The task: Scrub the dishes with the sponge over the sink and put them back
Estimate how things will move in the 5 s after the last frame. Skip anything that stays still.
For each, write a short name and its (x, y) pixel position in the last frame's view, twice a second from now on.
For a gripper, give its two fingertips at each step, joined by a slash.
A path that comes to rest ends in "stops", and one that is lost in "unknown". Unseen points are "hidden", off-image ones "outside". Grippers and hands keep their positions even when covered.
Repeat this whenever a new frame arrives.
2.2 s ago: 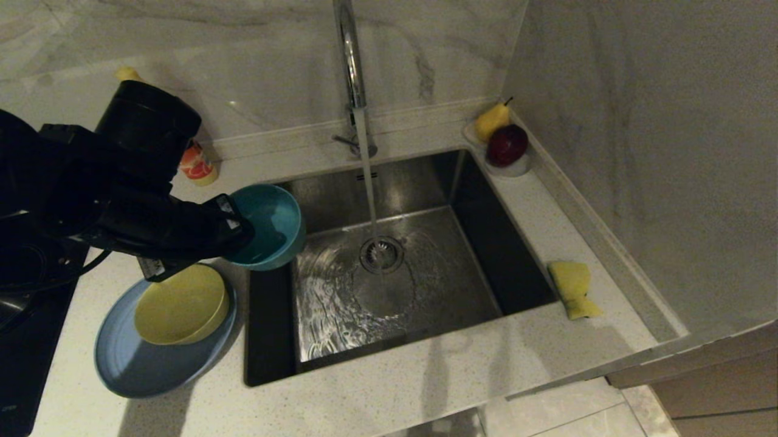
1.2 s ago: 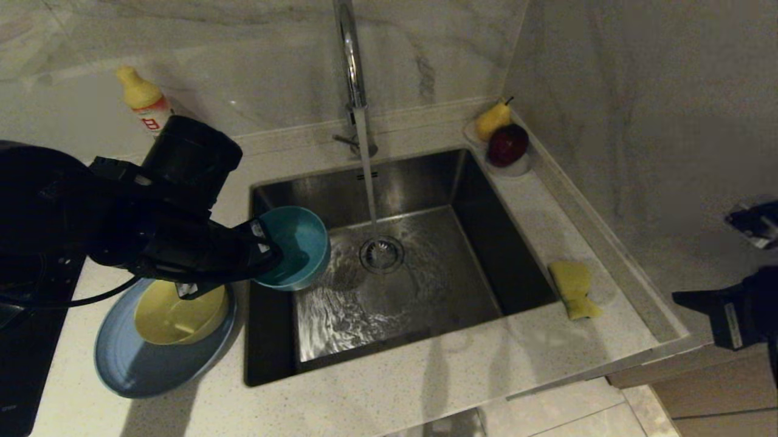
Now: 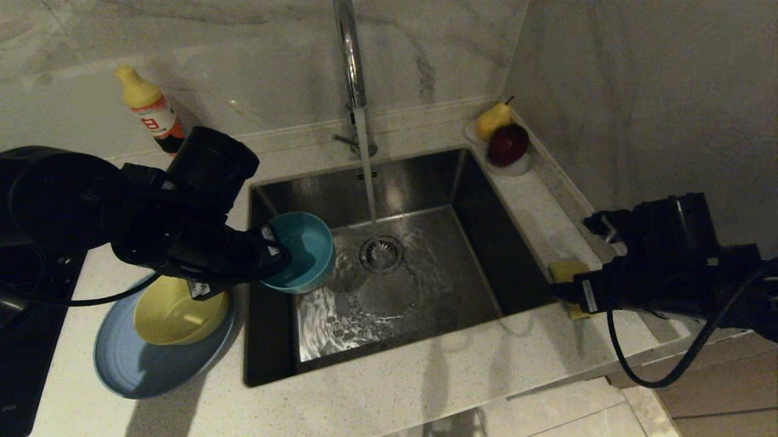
teal bowl: (294, 252) (294, 250) (292, 247) (289, 241) (288, 238) (288, 238) (286, 237) stops
robot's left gripper: (264, 273)/(266, 272) (263, 270)/(265, 270) (263, 270)/(264, 269) (260, 261)/(262, 260) (259, 260)/(261, 259) (258, 260)/(260, 259) (256, 259)/(258, 258) stops
robot's right gripper: (548, 289)/(599, 279) (539, 284)/(592, 274) (541, 277)/(589, 269) (560, 274)/(573, 272) (573, 269)/(575, 269) (575, 264)/(577, 263) (560, 267)/(589, 260) (557, 272)/(604, 260) (564, 295)/(618, 280) (564, 302)/(623, 288) (576, 297)/(605, 290)

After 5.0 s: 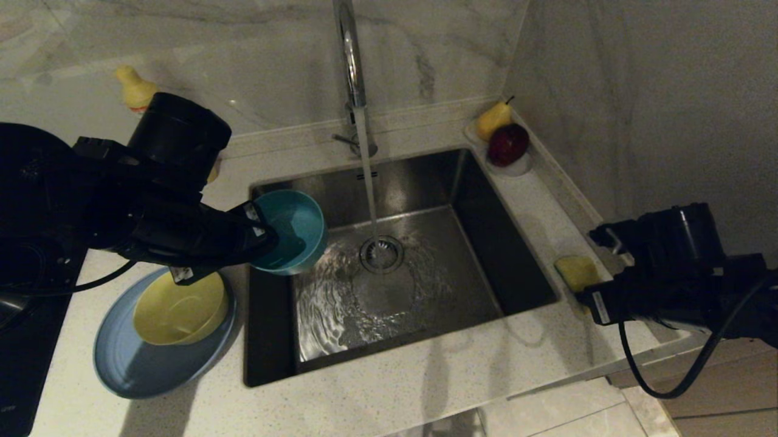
teal bowl: (284, 232) (285, 232) (289, 231) (316, 224) (345, 221) (363, 221) (366, 224) (366, 227) (364, 230) (353, 234) (323, 238)
yellow and green sponge: (581, 284) (587, 275) (593, 266) (602, 261) (614, 265) (622, 267) (626, 267) (627, 268) (626, 270) (623, 281) (611, 308)
robot's left gripper: (254, 254)/(256, 253) (253, 254)/(255, 253) (257, 255)/(259, 254) (288, 244)/(290, 243) (325, 241)/(327, 241) (340, 236)/(342, 235) (341, 238)/(342, 237) (341, 240)/(342, 239) (339, 240)/(341, 240) (330, 246)/(331, 245) (289, 258)/(291, 257)
robot's right gripper: (576, 297)/(605, 290) (592, 290)/(593, 290) (597, 280)/(598, 280) (606, 277)/(607, 276) (620, 280)/(621, 280) (628, 286)/(629, 285) (631, 285)/(633, 285) (633, 286)/(634, 285) (632, 286)/(634, 286) (631, 291)/(632, 290) (617, 325)/(618, 325)

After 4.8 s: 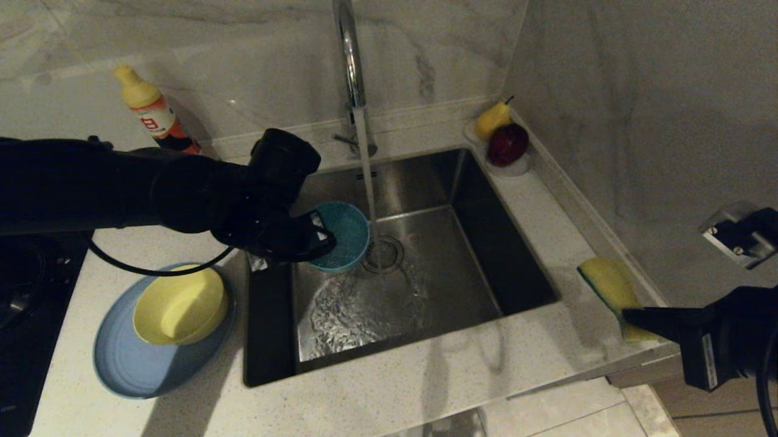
teal bowl: (336, 237) (305, 239) (293, 221) (292, 196) (291, 190) (296, 210) (300, 230) (311, 253) (332, 248) (347, 227) (351, 229)
yellow and green sponge: (616, 299) (604, 321) (584, 360) (575, 384) (554, 386) (540, 387) (526, 387) (479, 391) (414, 413) (380, 414) (380, 368)
robot's left gripper: (304, 252)/(306, 252) (273, 252)/(275, 251) (263, 225)/(265, 225) (260, 187)/(262, 187) (258, 175)/(260, 175) (256, 175)/(258, 175) (267, 200)/(269, 201) (286, 247)/(288, 247) (300, 242)/(302, 242) (324, 216)/(326, 216) (332, 229)/(334, 229)
robot's right gripper: (624, 315)/(625, 315) (609, 339)/(610, 338) (594, 383)/(595, 383) (585, 405)/(585, 404) (562, 406)/(563, 406) (550, 417)/(551, 417) (537, 412)/(538, 412) (496, 426)/(497, 426) outside outside (351, 384)/(353, 384)

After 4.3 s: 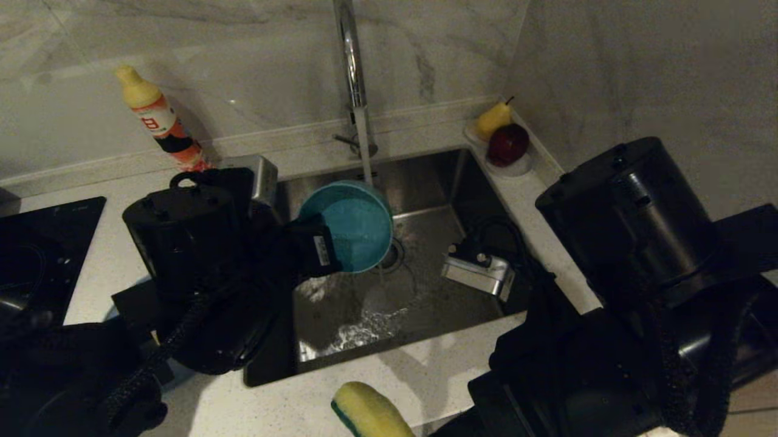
teal bowl: (345, 227) (350, 228) (354, 230) (357, 230) (354, 227) (355, 233) (358, 238) stops
yellow and green sponge: (379, 430) (380, 383) (381, 337) (383, 296) (387, 279) (391, 261) (392, 254) (393, 247) (393, 236) (389, 240) (386, 249)
robot's left gripper: (313, 218)/(315, 218) (331, 226)/(333, 226) (330, 223)/(332, 223) (319, 219)/(321, 219) (316, 214)/(318, 214) (321, 225)/(323, 225) (326, 227)/(328, 227) (324, 233)/(326, 233) (328, 245)/(330, 246) (330, 234)/(332, 234) (329, 226)/(331, 226)
robot's right gripper: outside (357, 429)/(358, 428) (356, 344)/(358, 344) (384, 312)/(385, 313) (390, 293)/(391, 294) (389, 267)/(390, 268) (388, 255)/(389, 256) (392, 234)/(393, 235) (395, 213)/(396, 214) (384, 229)/(385, 230) (378, 258)/(379, 259)

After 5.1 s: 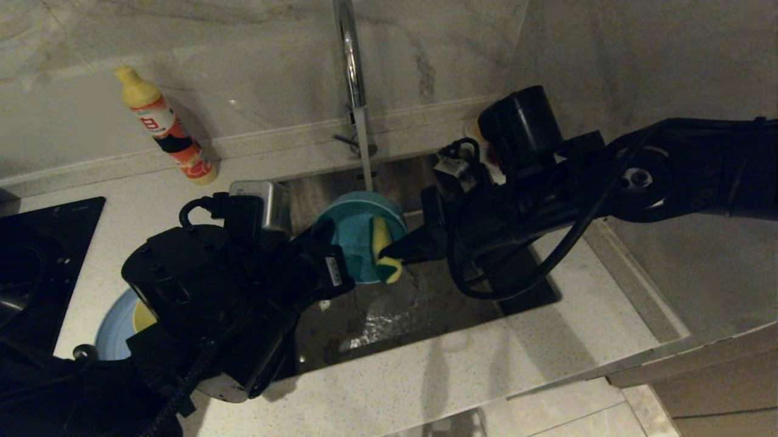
teal bowl: (361, 237) (358, 236) (355, 236) (352, 235) (352, 239) (350, 237) (347, 231) stops
yellow and green sponge: (385, 250) (382, 247) (379, 243) (375, 240) (370, 236) (372, 234) (377, 231) (379, 229) (376, 229) (372, 229) (367, 231)
robot's left gripper: (329, 226)/(330, 226) (330, 234)/(332, 234) (327, 231)/(329, 231) (318, 221)/(320, 221) (315, 225)/(318, 225) (314, 223)/(316, 223) (308, 215)/(310, 215) (307, 216)/(309, 216) (310, 219)/(312, 220) (305, 216)/(307, 216) (305, 215)/(307, 215)
robot's right gripper: (377, 258)/(378, 259) (370, 241)/(371, 242) (371, 242)/(372, 243) (372, 246)/(373, 247) (363, 226)/(364, 227) (367, 233)/(368, 234) (380, 233)/(381, 234) (385, 227)/(386, 227) (377, 225)/(377, 226) (366, 232)/(367, 233) (370, 239)/(371, 239)

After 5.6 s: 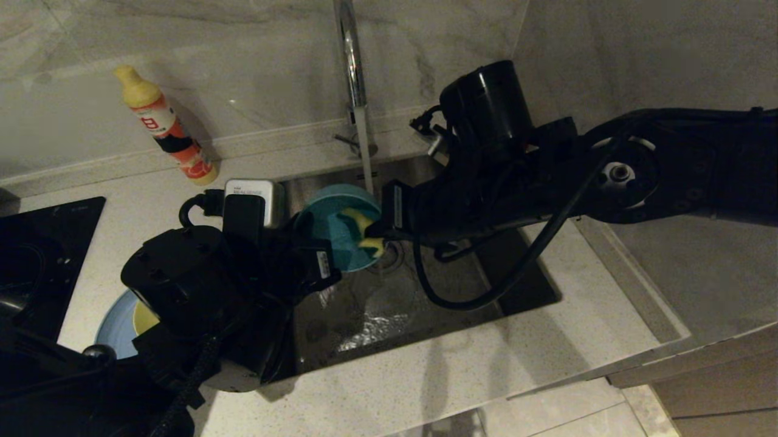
teal bowl: (342, 228) (343, 229) (343, 228) (337, 221) (329, 225) (338, 236) (350, 242) (363, 237) (370, 243) stops
yellow and green sponge: (361, 234) (358, 226) (363, 223) (359, 251) (379, 264) (444, 249) (501, 234) (520, 234) (526, 242) stops
robot's left gripper: (306, 218)/(308, 218) (306, 219)/(308, 220) (306, 218)/(308, 218) (303, 211)/(305, 211) (294, 217)/(296, 217) (302, 245)/(304, 245) (325, 250)/(326, 249) (340, 251)/(341, 251) (346, 259)/(347, 259) (345, 259)/(346, 259) (342, 264)/(343, 264)
robot's right gripper: (362, 234)/(363, 235) (352, 219)/(353, 219) (359, 220)/(360, 221) (357, 261)/(358, 261) (370, 273)/(372, 273) (443, 253)/(444, 253) (515, 241)/(516, 242) (526, 242)/(526, 243) (533, 248)/(534, 249) (535, 256)/(535, 256) (535, 255)/(535, 256)

